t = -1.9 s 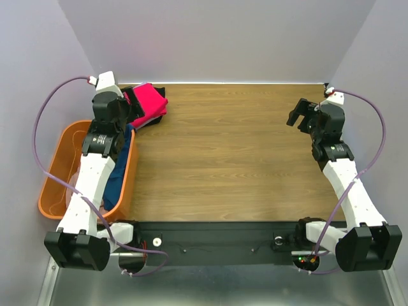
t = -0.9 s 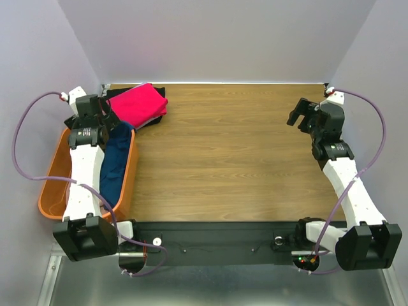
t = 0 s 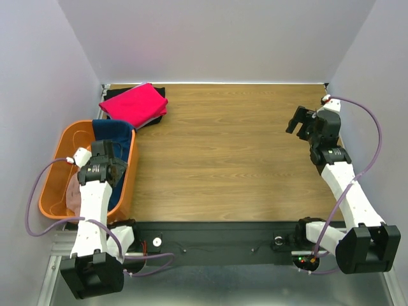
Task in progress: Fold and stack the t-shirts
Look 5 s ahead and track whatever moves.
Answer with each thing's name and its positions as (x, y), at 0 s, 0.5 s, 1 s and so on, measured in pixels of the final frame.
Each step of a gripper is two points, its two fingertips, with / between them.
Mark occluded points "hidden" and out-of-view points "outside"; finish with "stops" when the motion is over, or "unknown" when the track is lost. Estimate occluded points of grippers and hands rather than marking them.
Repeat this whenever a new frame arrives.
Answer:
blue t-shirt with cartoon print: (113, 163) (110, 152) (141, 142) (177, 131) (178, 141) (173, 154) (173, 154) (173, 154) (171, 152) (186, 142) (209, 141)
robot's left gripper: (109, 188)/(120, 170) (107, 140)/(107, 139) (200, 26)/(200, 26) (236, 55)/(244, 57) (173, 91)/(196, 86) (114, 144)/(136, 129) (115, 163)/(135, 148) (125, 154)/(129, 150) (126, 121)/(126, 121) (189, 73)/(189, 73) (203, 78)/(204, 78)
robot's right gripper: (292, 120)/(314, 127) (291, 120)/(313, 127) (291, 113)/(313, 120) (291, 114)/(313, 121) (257, 118)/(277, 117) (233, 129)/(251, 125) (232, 130)/(250, 126) (233, 129)/(251, 125) (234, 129)/(252, 125) (245, 120)/(267, 119) (265, 111)/(288, 114)

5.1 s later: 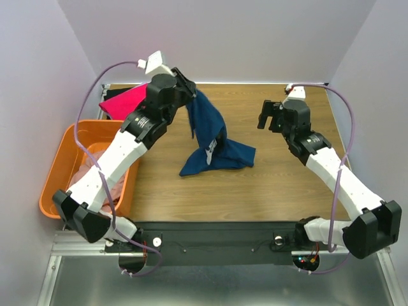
blue t-shirt with cartoon print: (214, 142) (210, 146) (206, 148) (211, 146) (231, 140) (238, 139) (239, 139) (245, 137) (248, 137) (247, 140) (247, 140)
robot's left gripper: (185, 88)/(196, 82) (171, 133)/(192, 124) (175, 143)/(196, 135) (170, 146)/(191, 139) (181, 151)/(202, 149) (202, 150)/(222, 155) (211, 159)/(211, 159) (207, 137)/(208, 137) (171, 108)/(189, 107) (204, 140)/(217, 143) (202, 143)/(212, 145)
robot's right gripper: (261, 115)/(283, 117) (245, 155)/(263, 155) (243, 163)/(253, 163) (254, 138)/(254, 138) (292, 119)/(292, 119) (288, 121)/(288, 121) (289, 125)/(289, 125) (312, 109)/(312, 109) (304, 113)/(304, 113) (299, 120)/(299, 120) (297, 124)/(297, 124)

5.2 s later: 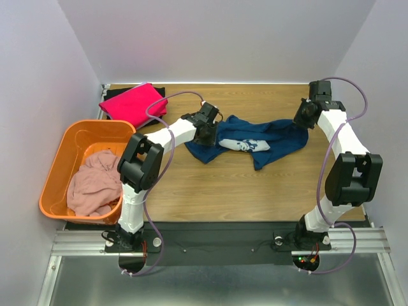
blue t-shirt with cartoon print: (247, 140) (247, 140) (247, 140) (247, 140) (247, 140) (245, 121) (243, 97) (248, 114) (253, 147) (249, 136) (259, 114)
robot's left gripper: (204, 144)/(213, 145) (203, 151)/(212, 152) (202, 149)/(208, 150) (205, 147)/(209, 147) (205, 145)/(205, 145) (185, 90)/(185, 90) (165, 61)/(165, 61) (118, 59)/(118, 59) (186, 66)/(186, 66) (198, 79)/(198, 79) (187, 46)/(187, 46)
robot's right gripper: (296, 124)/(296, 124) (295, 124)/(295, 124) (296, 124)/(296, 124) (296, 124)/(296, 124) (296, 124)/(296, 124) (307, 99)/(307, 99) (345, 66)/(345, 66) (394, 73)/(394, 73) (349, 81)/(349, 81) (320, 82)/(320, 82) (354, 60)/(354, 60)

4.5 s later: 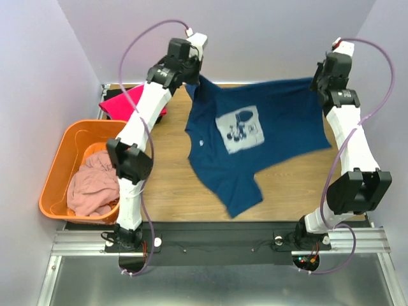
blue t-shirt with cartoon print: (250, 131) (260, 113) (267, 112) (261, 151) (250, 165) (250, 163) (250, 163) (248, 157) (245, 150) (245, 149) (244, 146)
robot's left gripper: (198, 76)/(198, 76) (184, 47)/(184, 47) (148, 37)/(148, 37) (224, 63)/(228, 65) (210, 82)/(229, 92) (199, 138)/(219, 141) (197, 134)/(215, 133) (199, 114)/(215, 111) (196, 101)/(212, 98) (198, 120)/(216, 118) (196, 132)/(213, 129)
robot's right gripper: (321, 79)/(321, 79) (359, 59)/(359, 59) outside (346, 73)/(346, 73) (296, 97)/(316, 102) (282, 123)/(301, 128) (276, 132)/(293, 136) (271, 141)/(287, 147) (269, 140)/(285, 145) (269, 141)/(286, 145) (266, 139)/(283, 141)

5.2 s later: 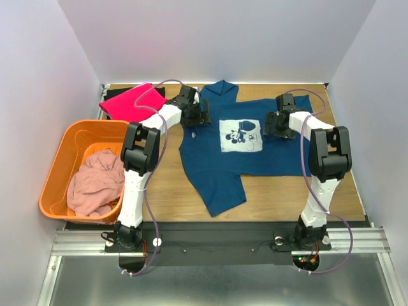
robot's left gripper: (194, 125)/(211, 123) (193, 118)/(210, 116) (190, 129)/(211, 129) (196, 194)/(215, 192) (200, 206)/(218, 203) (199, 204)/(214, 200) (205, 201)/(206, 200) (205, 194)/(206, 194) (205, 190)/(206, 190) stops
robot's right gripper: (265, 135)/(282, 138) (260, 133)/(278, 136) (268, 132)/(287, 136) (285, 148)/(304, 157) (283, 148)/(302, 157) (282, 149)/(300, 158) (282, 149)/(300, 158) (297, 153)/(316, 165) (307, 162)/(323, 176) (311, 164)/(326, 177) (314, 167)/(323, 175)

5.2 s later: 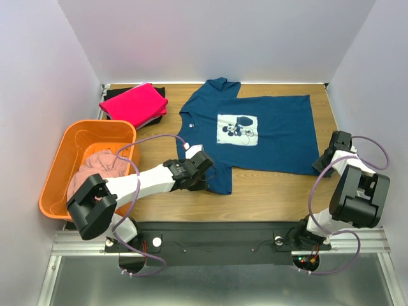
blue t-shirt with cartoon print: (242, 135) (242, 135) (242, 136) (242, 137) (242, 132) (243, 129) (243, 127) (243, 125) (242, 123) stops
robot's left gripper: (203, 187)/(204, 187) (205, 184)/(206, 184) (204, 190)/(206, 190) (204, 195)/(205, 194) (204, 159)/(205, 159) (205, 134)/(206, 134) (201, 124)/(202, 124) (193, 115)/(194, 115) (193, 108)/(194, 108) (188, 100)/(199, 98) (184, 104)/(202, 100)
robot's right gripper: (317, 170)/(320, 174) (316, 170)/(316, 170) (317, 169)/(317, 169) (317, 169)/(317, 169) (319, 149)/(319, 149) (311, 143)/(311, 143) (309, 137)/(309, 137) (311, 133)/(311, 133) (311, 131)/(311, 131) (309, 125)/(314, 128) (312, 114)/(322, 121)

